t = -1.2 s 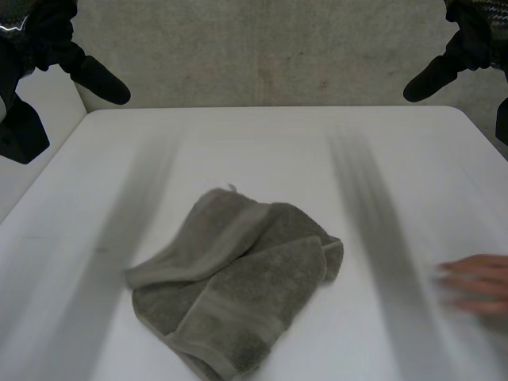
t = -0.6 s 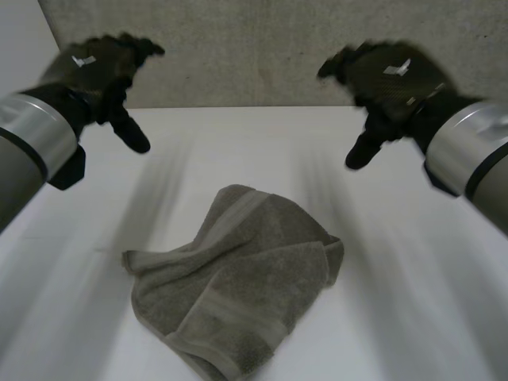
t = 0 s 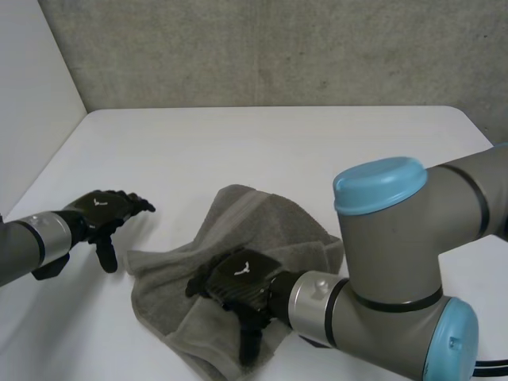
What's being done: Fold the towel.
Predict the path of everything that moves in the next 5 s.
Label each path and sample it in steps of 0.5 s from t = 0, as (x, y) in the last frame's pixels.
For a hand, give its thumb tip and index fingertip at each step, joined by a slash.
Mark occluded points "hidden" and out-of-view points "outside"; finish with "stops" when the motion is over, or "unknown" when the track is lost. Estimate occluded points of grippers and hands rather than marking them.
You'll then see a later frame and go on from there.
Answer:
grey towel: (235, 278) (237, 260) (271, 110) (265, 197) (269, 211) (266, 210) (292, 190) (297, 203) (297, 207) stops
left robot hand: (111, 268)/(153, 210) (151, 244)/(160, 239) (113, 94)/(121, 76) (157, 191)/(166, 181) (161, 210)/(170, 202) (144, 194)/(151, 186) (127, 184)/(135, 176) (114, 157)/(123, 148) (115, 155)/(124, 147) (120, 160)/(128, 152) (121, 163)/(129, 155)
right robot hand: (248, 361)/(189, 293) (233, 256)/(222, 238) (367, 20)/(361, 4) (347, 208)/(336, 186) (362, 239)/(337, 193) (325, 249)/(292, 209) (401, 161)/(391, 141) (417, 211)/(402, 158) (384, 254)/(370, 206) (345, 284)/(336, 253) (356, 294)/(339, 257)

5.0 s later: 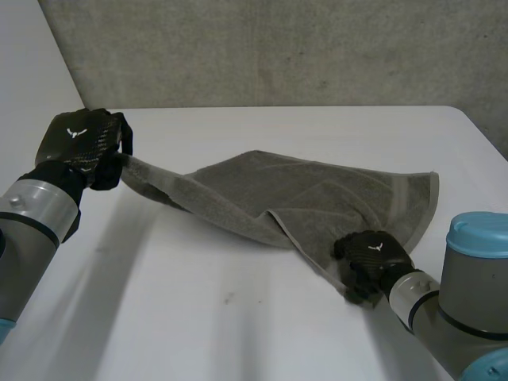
grey towel: (298, 208) (294, 204) (290, 185) (285, 162) (274, 134) (264, 145) (270, 197) (279, 208) (289, 213) (300, 216) (306, 217)
left robot hand: (121, 163)/(129, 155) (121, 165)/(129, 157) (120, 137)/(129, 127) (118, 101)/(128, 89) (121, 104)/(130, 91) (116, 166)/(124, 156) (108, 199)/(115, 190) (127, 182)/(134, 173) (136, 180)/(147, 155) (139, 187)/(156, 136) (141, 191)/(162, 125)
right robot hand: (356, 294)/(339, 257) (360, 262)/(350, 243) (391, 182)/(382, 166) (428, 91)/(420, 73) (428, 83)/(419, 66) (403, 186)/(390, 171) (416, 224)/(402, 210) (418, 193)/(408, 181) (435, 192)/(427, 180) (463, 211)/(454, 196) (480, 222)/(471, 206)

